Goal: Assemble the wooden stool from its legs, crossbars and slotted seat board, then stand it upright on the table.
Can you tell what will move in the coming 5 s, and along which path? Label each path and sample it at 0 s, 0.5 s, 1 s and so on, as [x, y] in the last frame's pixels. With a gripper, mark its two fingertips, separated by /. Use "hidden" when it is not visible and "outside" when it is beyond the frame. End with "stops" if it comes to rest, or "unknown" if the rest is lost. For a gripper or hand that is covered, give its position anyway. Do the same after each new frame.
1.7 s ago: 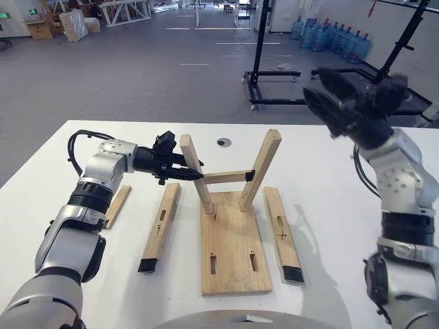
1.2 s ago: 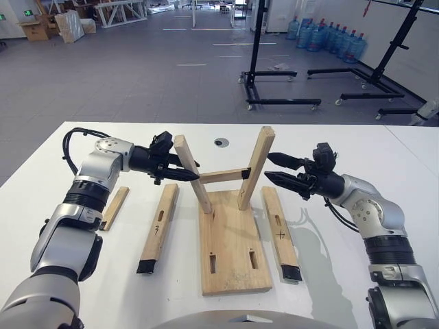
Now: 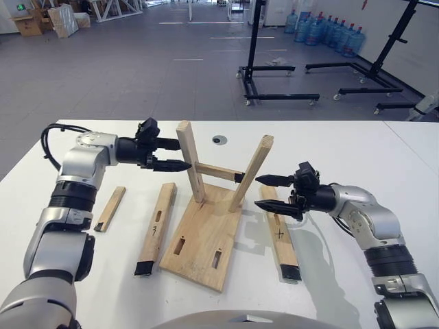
short wooden crossbar: [110, 210] [110, 210] [110, 210] [118, 161] [135, 109] [236, 166] [238, 172] [237, 171] [231, 176] [260, 200] [287, 210]
left gripper: [191, 166]/[187, 145] [158, 190]/[146, 177] [124, 215]/[106, 210] [124, 178]/[107, 174] [138, 132]/[124, 127] [224, 184]/[217, 170] [225, 188]/[219, 174] [224, 186]/[218, 171] [217, 189]/[210, 163] [209, 184]/[194, 158] [199, 177]/[176, 154]
right gripper: [254, 202]/[255, 179] [262, 206]/[265, 184] [269, 210]/[275, 188] [271, 208]/[273, 188] [268, 202]/[267, 185] [237, 165]/[247, 164] [235, 154]/[243, 158] [233, 151]/[241, 155] [228, 153]/[233, 157] [256, 178]/[261, 182] [281, 191]/[287, 196]

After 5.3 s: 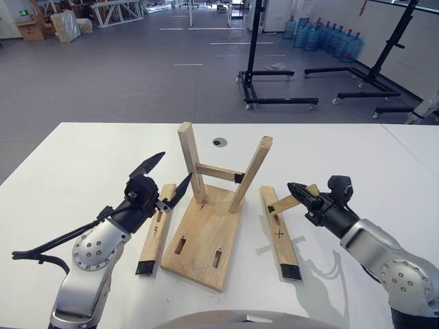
short wooden crossbar: [294, 200] [294, 202] [286, 164] [285, 159] [288, 164] [298, 200] [287, 205] [287, 205] [286, 204] [290, 205] [299, 206]
left gripper: [192, 172]/[165, 152] [187, 171]/[157, 154] [184, 165]/[152, 149] [187, 153]/[157, 136] [186, 146]/[156, 129] [169, 154]/[133, 142] [151, 146]/[111, 132] [149, 138]/[109, 124] [147, 130]/[108, 115] stops
right gripper: [287, 184]/[292, 189] [286, 186]/[289, 191] [279, 148]/[283, 153] [279, 145]/[279, 153] [280, 151]/[279, 160] [284, 187]/[289, 185] [275, 191]/[280, 188] [276, 189]/[281, 187] [278, 187]/[283, 186] [283, 187]/[288, 187] [294, 188]/[298, 190]

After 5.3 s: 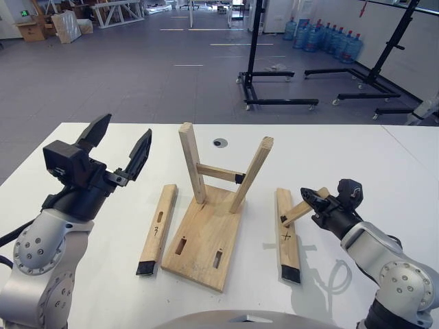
short wooden crossbar: [305, 207] [300, 174] [313, 177] [311, 203] [295, 202] [282, 189] [269, 177] [265, 165] [274, 149] [282, 143] [278, 150]
wooden leg marked 4: [287, 234] [285, 236] [285, 236] [280, 236] [273, 229] [267, 215] [261, 202] [257, 190] stops
left gripper: [151, 129]/[111, 114] [151, 127]/[112, 112] [149, 130]/[108, 116] [148, 132]/[106, 119] [152, 130]/[111, 116] [158, 127]/[118, 112] [164, 124]/[125, 108] [168, 119]/[130, 102] [167, 117]/[130, 100] [163, 114]/[125, 98] [169, 114]/[132, 97]
right gripper: [300, 188]/[305, 191] [297, 156]/[301, 159] [307, 159]/[311, 162] [304, 185]/[308, 188] [288, 184]/[292, 186] [274, 174]/[279, 173] [261, 163]/[265, 160] [260, 159]/[264, 155] [265, 140]/[270, 135] [279, 125]/[286, 125] [275, 135]/[282, 133]

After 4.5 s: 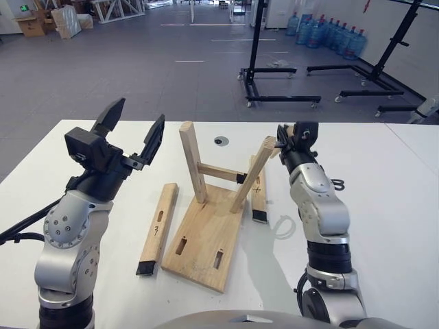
short wooden crossbar: [282, 143] [278, 150] [273, 157] [270, 163] [269, 166] [271, 167] [278, 167] [283, 166] stops
wooden leg marked 4: [258, 188] [258, 188] [257, 188] [257, 188] [258, 188] [262, 188] [272, 187] [277, 187] stops
left gripper: [163, 114]/[125, 98] [169, 114]/[132, 97] [174, 115]/[139, 97] [177, 115]/[142, 97] [177, 117]/[141, 99] [176, 117]/[141, 99] [175, 117]/[139, 99] [173, 116]/[137, 98] stops
right gripper: [279, 125]/[286, 125] [275, 135]/[282, 133] [272, 144]/[278, 141] [268, 152]/[274, 148] [265, 157]/[272, 152] [265, 158]/[272, 153] [268, 160]/[278, 153] [275, 155]/[291, 151] [284, 128]/[307, 128] [287, 120]/[312, 120] [288, 117]/[314, 118]

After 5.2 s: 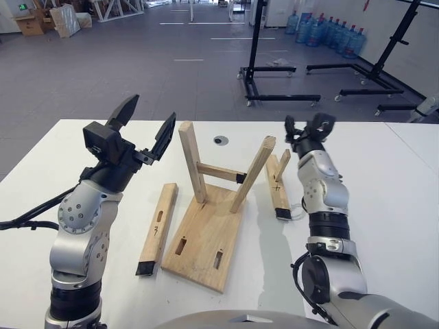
short wooden crossbar: [283, 166] [278, 166] [278, 166] [278, 166] [282, 165] [316, 87] [386, 60] [264, 166] [253, 168] [241, 171] [209, 204]
wooden leg marked 4: [277, 186] [274, 186] [274, 187] [274, 187] [278, 185] [292, 105] [323, 71] [211, 177] [204, 183] [195, 190] [164, 209]
left gripper: [175, 112]/[139, 95] [168, 124]/[130, 110] [172, 130]/[134, 116] [178, 130]/[144, 115] [182, 129]/[148, 113] [176, 130]/[147, 122] [198, 165]/[185, 150] [207, 191]/[202, 171] [206, 182]/[202, 167] [203, 175]/[201, 165] [175, 202]/[177, 187]
right gripper: [288, 115]/[315, 117] [292, 185]/[312, 184] [272, 208]/[276, 200] [261, 199]/[281, 196] [272, 195]/[288, 192] [286, 121]/[303, 123] [321, 110]/[338, 114] [228, 216]/[232, 198] [226, 219]/[230, 200] [225, 221]/[230, 202] [245, 216]/[249, 196]

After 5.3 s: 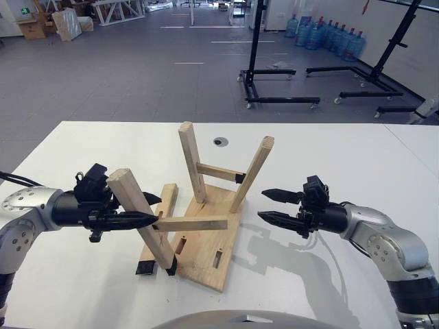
partly assembled wooden stool: [210, 214] [209, 212] [207, 195] [208, 183] [205, 183] [202, 186] [201, 187] [202, 186] stops
short wooden crossbar: [190, 223] [199, 215] [207, 207] [211, 204] [210, 205] [206, 206] [202, 208] [206, 207] [208, 206] [211, 207] [215, 208]
wooden leg marked 4: [145, 220] [159, 206] [169, 197] [175, 198] [172, 204] [167, 205] [162, 206] [166, 207] [169, 207] [172, 209] [176, 212]
wooden leg marked 3: [157, 229] [157, 229] [157, 229] [157, 229] [157, 229] [157, 229] [157, 229] [154, 224] [135, 211] [165, 174] [209, 138]
left gripper: [158, 218]/[162, 200] [171, 206]/[176, 190] [182, 202]/[185, 185] [189, 204]/[190, 186] [188, 221]/[186, 198] [176, 218]/[169, 185] [164, 230]/[146, 208] [163, 234]/[139, 223] [143, 223]/[122, 218] [165, 196]/[148, 185] [201, 171]/[187, 153]
right gripper: [257, 213]/[261, 193] [256, 215]/[260, 195] [261, 218]/[265, 201] [256, 205]/[263, 188] [253, 165]/[267, 156] [257, 146]/[275, 142] [264, 154]/[282, 151] [264, 163]/[283, 161] [262, 165]/[281, 163] [238, 161]/[250, 152] [212, 156]/[217, 139]

